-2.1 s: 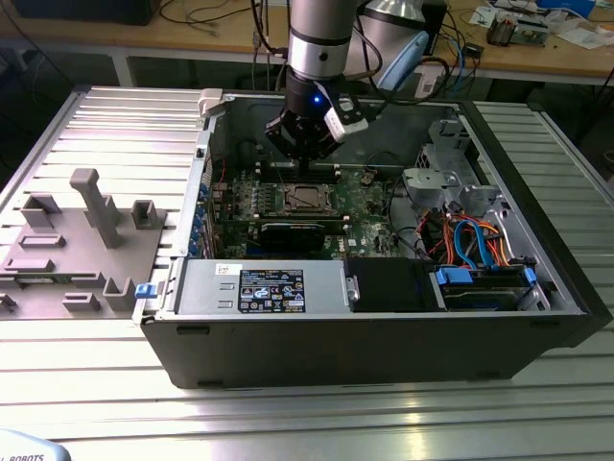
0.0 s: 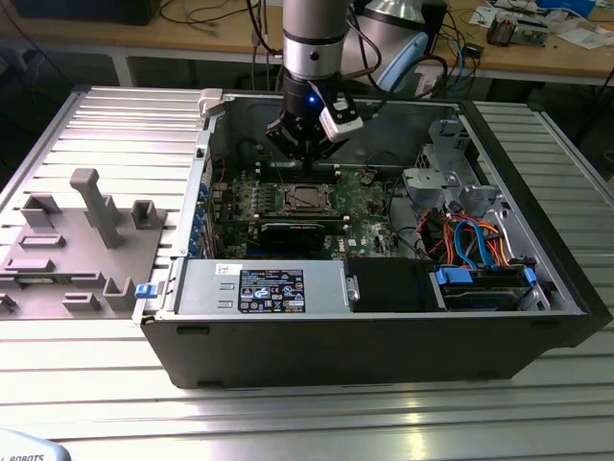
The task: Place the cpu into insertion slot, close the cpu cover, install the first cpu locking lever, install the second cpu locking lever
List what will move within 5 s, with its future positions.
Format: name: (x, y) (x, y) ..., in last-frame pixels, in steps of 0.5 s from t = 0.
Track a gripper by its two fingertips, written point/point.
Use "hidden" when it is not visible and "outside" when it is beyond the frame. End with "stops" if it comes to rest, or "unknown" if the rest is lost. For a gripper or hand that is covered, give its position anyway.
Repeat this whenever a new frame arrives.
gripper: (307, 176)/(306, 176) (301, 175)/(300, 175) (291, 175)/(291, 175) (279, 173)/(279, 173) (270, 171)/(270, 171) (264, 164)/(263, 164) (265, 161)/(265, 161) (269, 161)/(268, 161) (271, 162)/(271, 162) stops

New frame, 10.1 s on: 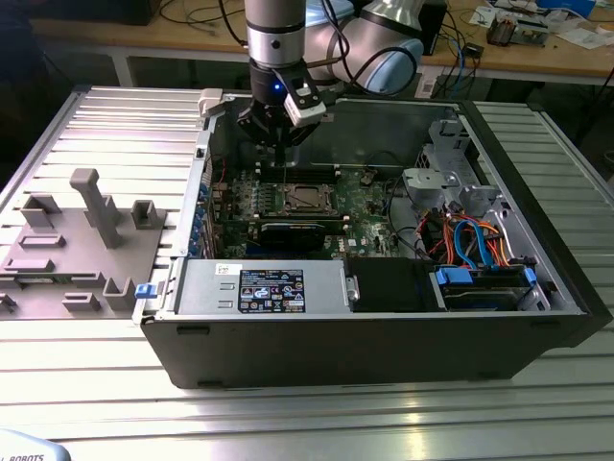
metal cpu locking lever: (285, 171) (297, 174) (301, 175) stops
gripper: (281, 164)/(280, 164) (282, 164)/(282, 164) (283, 164)/(283, 164) (283, 166)/(283, 166) (283, 169)/(283, 169) (285, 171)/(284, 171) (288, 175)/(287, 175) stops

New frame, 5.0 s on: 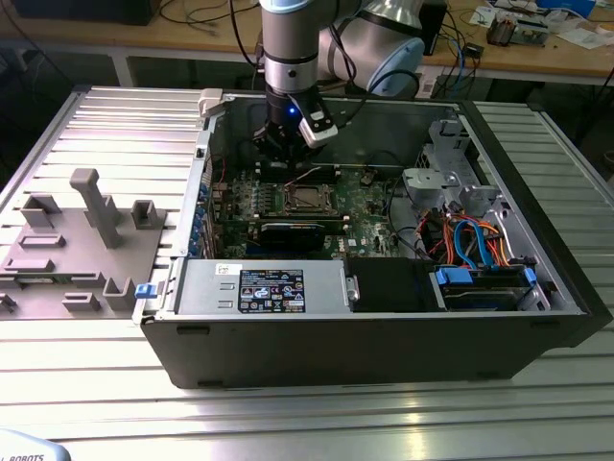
gripper: (291, 177)/(291, 177) (291, 179)/(290, 179) (291, 180)/(290, 180) (294, 181)/(294, 181) (298, 182)/(298, 182) (301, 184)/(301, 184) (304, 183)/(304, 183) (307, 182)/(307, 182) (310, 182)/(309, 182) stops

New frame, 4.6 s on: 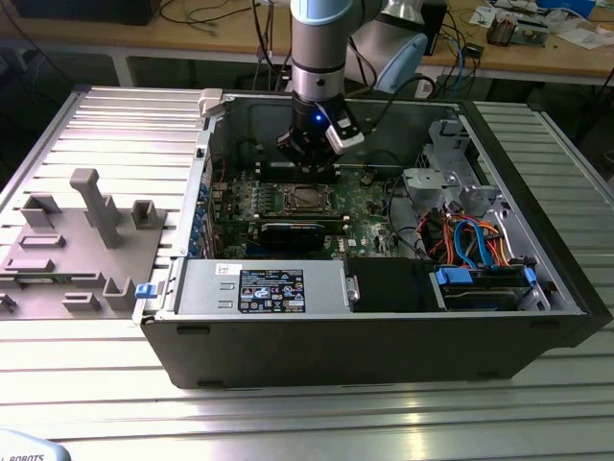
gripper: (312, 181)/(312, 181) (313, 179)/(313, 179) (314, 173)/(314, 173) (309, 172)/(308, 172) (301, 172)/(301, 172) (294, 172)/(294, 172) (293, 174)/(293, 174) (294, 174)/(293, 174) (296, 175)/(296, 175) (300, 176)/(299, 176) (302, 178)/(301, 178)

